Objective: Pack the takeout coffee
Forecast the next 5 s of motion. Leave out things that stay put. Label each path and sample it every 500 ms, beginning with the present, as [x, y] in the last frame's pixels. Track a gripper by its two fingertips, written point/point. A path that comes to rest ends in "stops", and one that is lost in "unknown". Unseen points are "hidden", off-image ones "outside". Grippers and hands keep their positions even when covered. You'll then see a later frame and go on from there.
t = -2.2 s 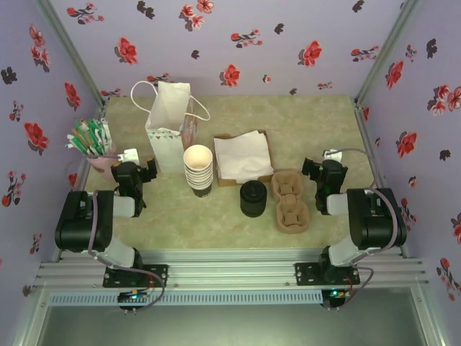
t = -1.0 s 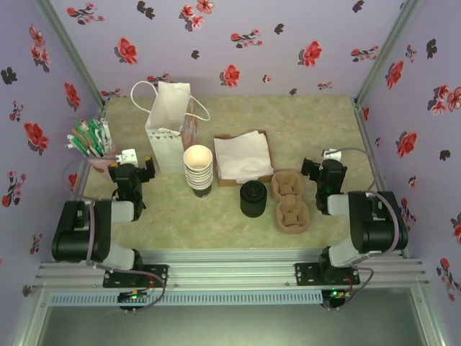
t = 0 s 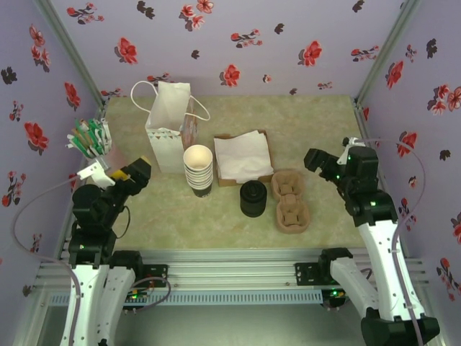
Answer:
paper coffee cup: [198, 163] [198, 163] [198, 163] [198, 163] [198, 163] [198, 162] [198, 161] [197, 156] [200, 162] [211, 185] [223, 208]
robot's left gripper: [127, 167]/[144, 157] [154, 185]/[165, 172] [171, 189]/[178, 179] [179, 183]/[186, 174] [178, 182]/[185, 174] [178, 181]/[185, 174] [179, 181]/[186, 173] [179, 180]/[186, 172] [175, 178]/[183, 171] [157, 180]/[171, 172] [158, 190]/[174, 180]
robot's right gripper: [311, 153]/[336, 163] [267, 148]/[283, 151] [220, 151]/[233, 149] [209, 150]/[218, 148] [208, 152]/[214, 150] [209, 151]/[213, 150] [209, 151]/[210, 151] [208, 147]/[209, 147] [213, 135]/[214, 135] [240, 160]/[241, 159] [238, 200]/[238, 200]

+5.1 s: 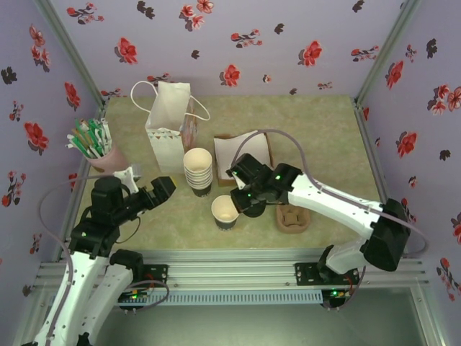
robot's left gripper: [160, 191]/[175, 181] [176, 203]/[193, 195] [200, 207]/[220, 205] [208, 202]/[231, 202] [201, 199]/[225, 202] [200, 198]/[224, 201] [199, 198]/[223, 202] [199, 198]/[223, 201] [199, 198]/[223, 201] [199, 198]/[223, 201] [208, 195]/[222, 196]
robot's right gripper: [236, 201]/[237, 201] [231, 204]/[237, 201] [230, 198]/[255, 187] [252, 182]/[279, 174] [247, 190]/[272, 181] [247, 192]/[270, 183] [247, 192]/[268, 183] stops

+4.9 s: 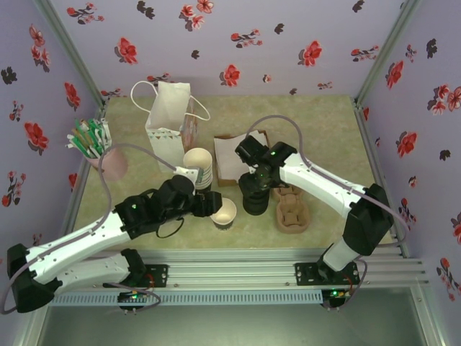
robot's left gripper: [203, 196]/[220, 197] [225, 195]/[235, 196] [233, 194]/[241, 194] [237, 195]/[244, 196] [237, 196]/[245, 197] [234, 197]/[243, 198] [234, 197]/[242, 197] [232, 197]/[241, 198] [233, 195]/[240, 195] [237, 194]/[244, 194] [237, 194]/[244, 194]

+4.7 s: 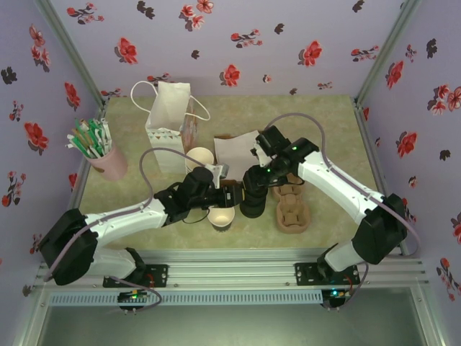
black cup lid: [256, 177] [257, 177] [257, 178] [257, 178] [258, 177] [259, 178] [256, 181] [243, 195] [230, 204] [224, 208] [222, 210]
black cup lid: [256, 180] [256, 180] [256, 181] [257, 181] [257, 181] [252, 232] [249, 263] stops
robot's left gripper: [237, 194]/[244, 194] [237, 195]/[244, 194] [236, 195]/[243, 195] [235, 195]/[243, 195] [233, 196]/[241, 195] [229, 198]/[238, 198] [224, 191]/[239, 190] [200, 187]/[218, 188] [175, 204]/[196, 201] [170, 215]/[191, 208] [173, 217]/[192, 210]
robot's right gripper: [249, 185]/[264, 183] [249, 185]/[264, 184] [249, 187]/[264, 186] [249, 187]/[264, 186] [249, 186]/[264, 185] [250, 187]/[265, 185] [249, 188]/[264, 186] [238, 199]/[253, 193] [225, 208]/[239, 199] [220, 212]/[234, 202] [215, 213]/[229, 203]

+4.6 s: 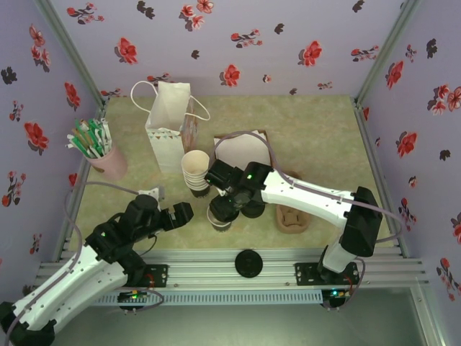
robot's left gripper: [170, 216]/[191, 209] [173, 217]/[192, 210] [175, 217]/[193, 209] [176, 217]/[193, 210] [176, 217]/[193, 210] [176, 217]/[193, 210] [177, 216]/[194, 209] [178, 217]/[195, 210] [179, 217]/[196, 210] [182, 217]/[197, 210] [189, 211]/[199, 208]
robot's right gripper: [219, 211]/[233, 201] [215, 212]/[229, 202] [214, 214]/[228, 204] [213, 216]/[226, 205] [212, 217]/[225, 206] [213, 217]/[226, 206] [213, 217]/[226, 206] [212, 217]/[226, 205] [214, 221]/[231, 204] [213, 220]/[232, 203] [233, 221]/[243, 214]

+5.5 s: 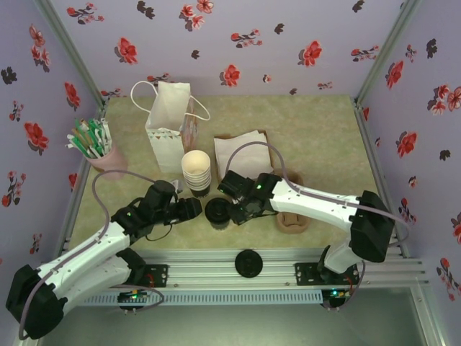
robot's left gripper: [193, 209]/[202, 206] [192, 209]/[200, 206] [195, 215]/[203, 212] [191, 213]/[198, 210] [198, 206]/[201, 204] [199, 208]/[201, 207] [200, 206]/[202, 205] [200, 205]/[202, 204] [201, 205]/[202, 204] [202, 208]/[203, 207] [204, 211]/[206, 210]
robot's right gripper: [237, 216]/[241, 214] [232, 207]/[237, 205] [230, 199]/[237, 196] [234, 199]/[237, 199] [228, 203]/[229, 203] [226, 205]/[226, 205] [226, 206]/[226, 206] [226, 206]/[226, 206] [226, 207]/[227, 207] [229, 209]/[230, 209] [232, 213]/[233, 213]

